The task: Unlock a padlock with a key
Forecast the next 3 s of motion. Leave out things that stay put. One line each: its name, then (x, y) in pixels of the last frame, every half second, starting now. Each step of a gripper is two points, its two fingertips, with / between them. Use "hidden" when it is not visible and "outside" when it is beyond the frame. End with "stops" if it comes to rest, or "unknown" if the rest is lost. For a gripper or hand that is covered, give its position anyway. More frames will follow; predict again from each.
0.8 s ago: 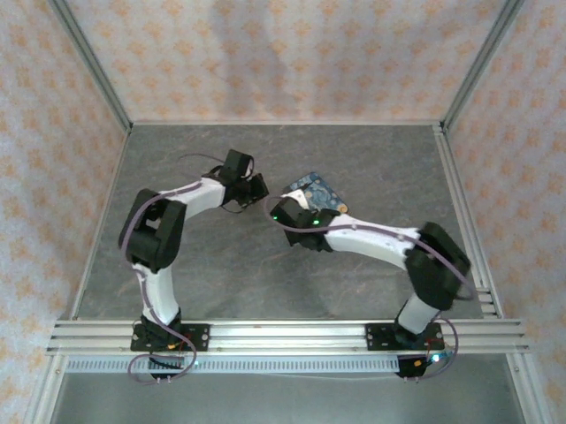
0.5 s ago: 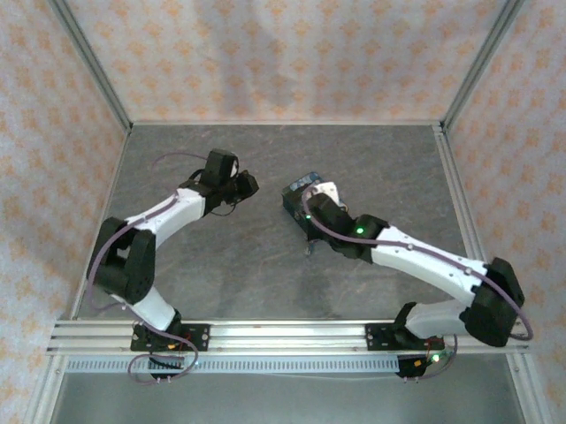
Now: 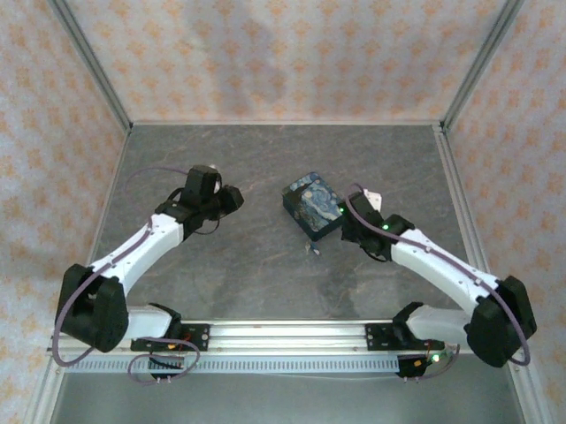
blue Starry Night tin box: (314, 205) (310, 203) (299, 195) (287, 186) stops
robot's left gripper: (236, 200)/(242, 197) (229, 210)/(236, 206) (216, 215)/(229, 207) (203, 204)/(232, 192) (159, 195)/(192, 188) (168, 201)/(199, 197) (170, 196)/(201, 193)
robot's right gripper: (351, 228)/(354, 228) (340, 226)/(346, 226) (325, 193)/(335, 193) (336, 193)/(367, 193) (386, 202)/(418, 208) (390, 203)/(421, 209) (385, 195)/(416, 199)

